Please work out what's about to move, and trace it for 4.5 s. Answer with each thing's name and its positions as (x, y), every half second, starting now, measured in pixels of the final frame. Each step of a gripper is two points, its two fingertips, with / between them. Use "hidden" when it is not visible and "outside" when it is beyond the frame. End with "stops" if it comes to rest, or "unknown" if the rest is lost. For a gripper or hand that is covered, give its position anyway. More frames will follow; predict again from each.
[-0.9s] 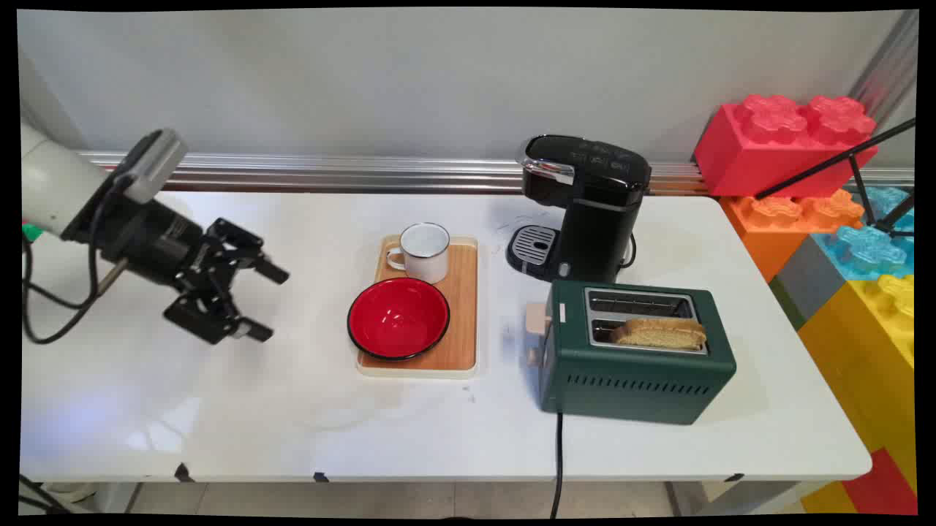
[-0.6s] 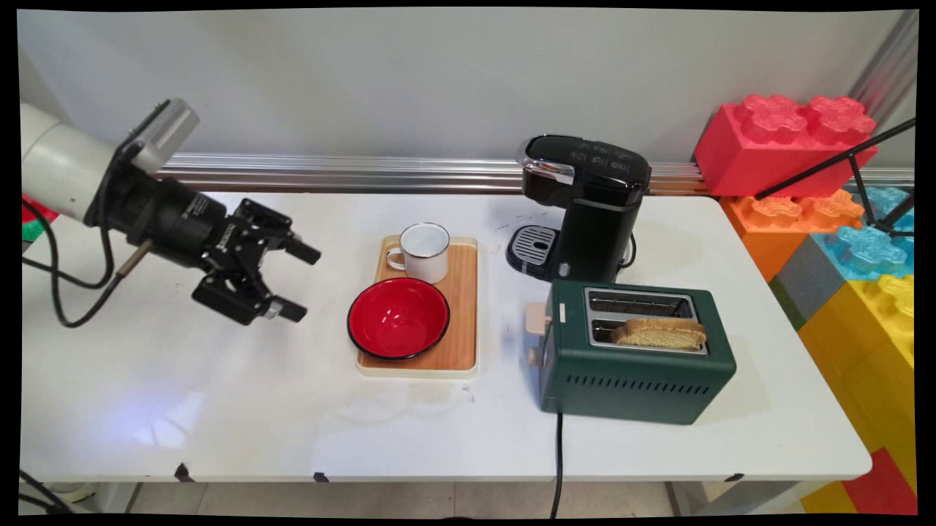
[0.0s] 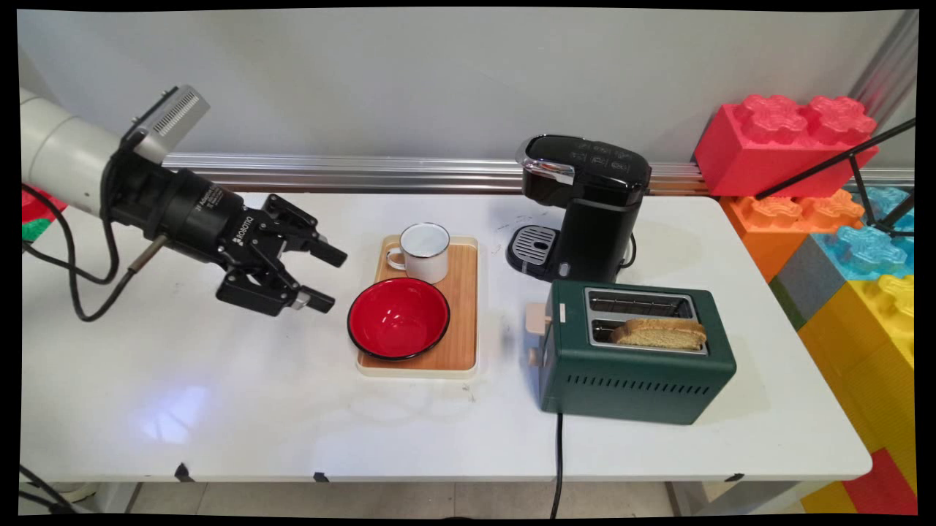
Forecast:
beige toaster lever: (535, 317) (535, 317) (535, 317) (535, 317) (535, 317) (535, 317) (535, 318) (534, 324) (532, 330) (531, 336)
black robot gripper: (344, 262)/(331, 307) (350, 277)/(346, 289) (382, 275)/(377, 286) (462, 283)/(458, 294) (510, 292)/(505, 301) (528, 298)/(523, 307) (534, 307)/(530, 318) (539, 312)/(535, 321) (541, 319)/(537, 327) (540, 324)/(535, 333)

